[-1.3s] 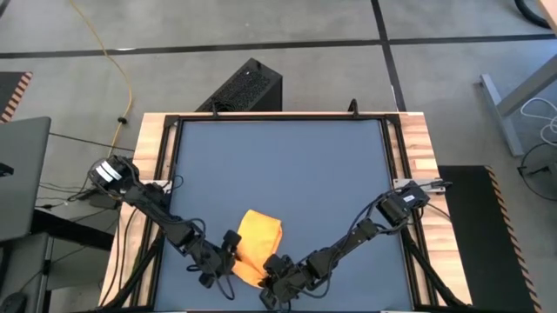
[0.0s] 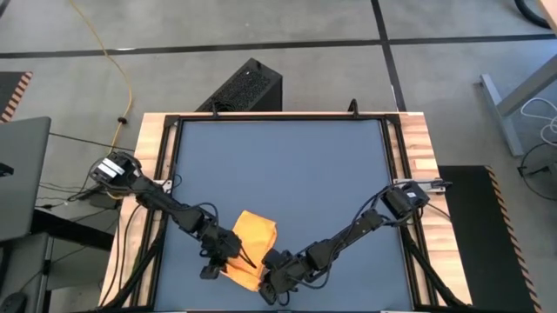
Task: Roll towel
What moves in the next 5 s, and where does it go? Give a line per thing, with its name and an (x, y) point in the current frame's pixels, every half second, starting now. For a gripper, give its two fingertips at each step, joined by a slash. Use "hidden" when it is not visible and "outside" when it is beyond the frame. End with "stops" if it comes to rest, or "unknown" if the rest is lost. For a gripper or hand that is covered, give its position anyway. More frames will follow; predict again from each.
orange towel: (249, 250) (249, 248) (249, 246) (249, 244) (249, 243) (250, 245) (250, 244) (251, 243) (252, 242) stops
robot's left gripper: (227, 271)/(227, 271) (227, 267)/(227, 267) (226, 263)/(226, 263) (229, 257)/(229, 259) (225, 254)/(225, 258) (221, 248)/(218, 254) (230, 247)/(226, 254) (229, 258)/(224, 265) (233, 251)/(230, 258) (237, 244)/(234, 251) (235, 249)/(235, 250)
robot's right gripper: (258, 287)/(263, 279) (254, 300)/(252, 289) (252, 288)/(249, 279) (252, 274)/(250, 266) (253, 272)/(253, 271) (257, 275)/(257, 275) (257, 274)/(257, 273) (255, 270)/(256, 270) (255, 269)/(255, 269) (255, 264)/(255, 264) (254, 269)/(255, 266)

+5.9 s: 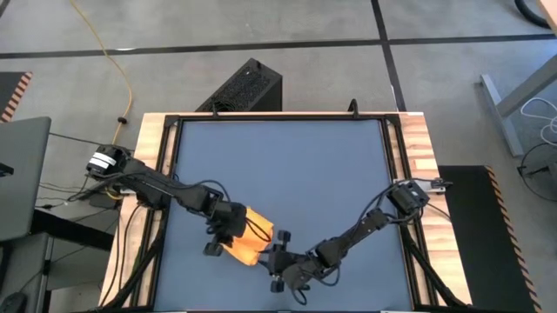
robot's left gripper: (233, 246)/(233, 246) (228, 252)/(228, 253) (231, 256)/(230, 256) (231, 247)/(231, 247) (232, 245)/(232, 246) (233, 241)/(231, 246) (230, 236)/(226, 242) (226, 220)/(223, 226) (232, 224)/(228, 231) (237, 221)/(233, 227) (241, 224)/(240, 225)
robot's right gripper: (258, 262)/(259, 253) (260, 256)/(262, 248) (260, 241)/(262, 235) (251, 262)/(252, 255) (245, 268)/(245, 261) (247, 254)/(248, 249) (251, 250)/(251, 249) (253, 248)/(253, 248) (254, 247)/(255, 247) (255, 249)/(255, 248) (262, 248)/(264, 244)

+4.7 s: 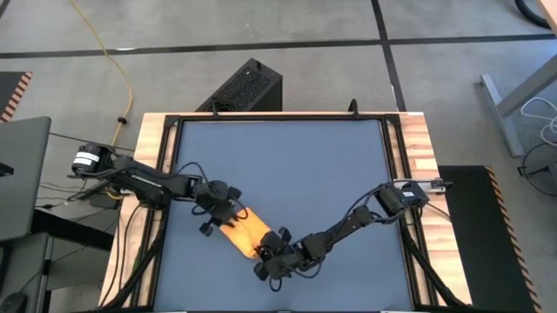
orange towel: (246, 232) (252, 235) (253, 235) (253, 235) (252, 235) (250, 234) (252, 240) (255, 248) stops
robot's left gripper: (238, 221)/(235, 225) (243, 224)/(243, 224) (246, 221)/(246, 221) (245, 220)/(243, 223) (246, 217)/(242, 223) (245, 217)/(241, 223) (236, 224)/(232, 230) (253, 218)/(250, 224) (264, 220)/(259, 228) (266, 226)/(260, 233) (261, 230)/(261, 230)
robot's right gripper: (254, 249)/(256, 247) (262, 246)/(264, 242) (249, 245)/(251, 242) (252, 250)/(254, 247) (254, 264)/(254, 251) (250, 256)/(252, 244) (252, 259)/(252, 258) (261, 266)/(261, 265) (260, 264)/(261, 264) (261, 265)/(261, 264) (265, 264)/(265, 263)

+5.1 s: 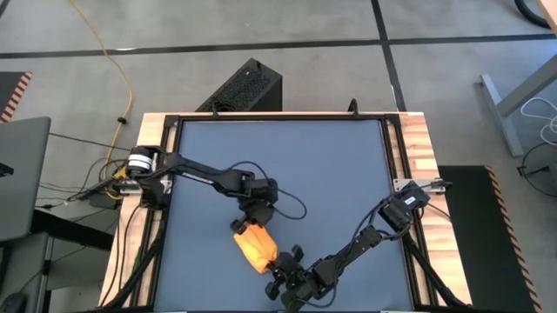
orange towel: (256, 247) (256, 246) (257, 245) (260, 240) (263, 233) (264, 231) (265, 229) (266, 228) (267, 226) (265, 222) (267, 219)
robot's left gripper: (263, 227)/(263, 227) (260, 222)/(260, 222) (248, 234)/(248, 234) (257, 220)/(255, 224) (258, 234)/(256, 237) (260, 235)/(258, 238) (264, 228)/(262, 231) (264, 229)/(263, 231) (265, 224)/(263, 226) (264, 221)/(262, 223) (266, 215)/(264, 218)
robot's right gripper: (265, 263)/(266, 262) (266, 258)/(267, 257) (275, 254)/(276, 254) (275, 253)/(275, 253) (278, 251)/(279, 251) (278, 249)/(279, 249) (278, 249)/(281, 248) (280, 252)/(289, 249) (267, 255)/(273, 244) (265, 242)/(269, 230) (276, 228)/(276, 228)

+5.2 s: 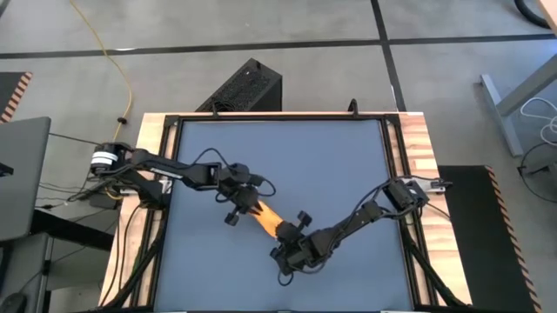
orange towel: (267, 217) (267, 216) (267, 216) (265, 220) (263, 224) (257, 222) (253, 226) (243, 232) (231, 239) (220, 246) (219, 253)
robot's left gripper: (263, 211)/(262, 214) (265, 205)/(264, 207) (262, 207)/(262, 207) (261, 209)/(261, 209) (245, 231)/(245, 231) (255, 212)/(255, 212) (242, 217)/(242, 217) (215, 247)/(215, 247) (212, 224)/(212, 224) (208, 231)/(208, 231) (207, 231)/(207, 231)
robot's right gripper: (279, 228)/(279, 227) (281, 228)/(281, 228) (281, 225)/(285, 221) (275, 228)/(281, 222) (281, 227)/(285, 223) (274, 223)/(276, 217) (269, 220)/(270, 214) (258, 225)/(257, 219) (239, 226)/(236, 221) (230, 240)/(226, 236) (219, 240)/(215, 235)

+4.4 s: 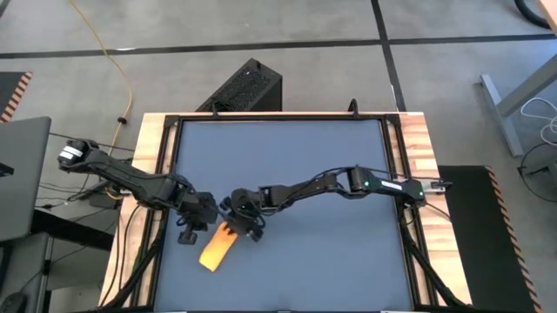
orange towel: (220, 245) (219, 252) (218, 258) stops
robot's left gripper: (208, 230)/(208, 230) (207, 231)/(207, 231) (214, 240)/(214, 240) (226, 242)/(226, 242) (223, 238)/(223, 238) (230, 216)/(230, 216) (232, 191)/(232, 191) (229, 188)/(229, 188) (225, 167)/(225, 167) (218, 173)/(218, 173) (222, 180)/(222, 180)
robot's right gripper: (229, 235)/(225, 231) (221, 244)/(217, 239) (239, 232)/(234, 225) (265, 244)/(264, 241) (270, 243)/(269, 241) (283, 212)/(283, 211) (316, 182)/(316, 182) (332, 170)/(332, 170) (333, 175)/(333, 174) (335, 167)/(335, 166) (335, 171)/(336, 169)

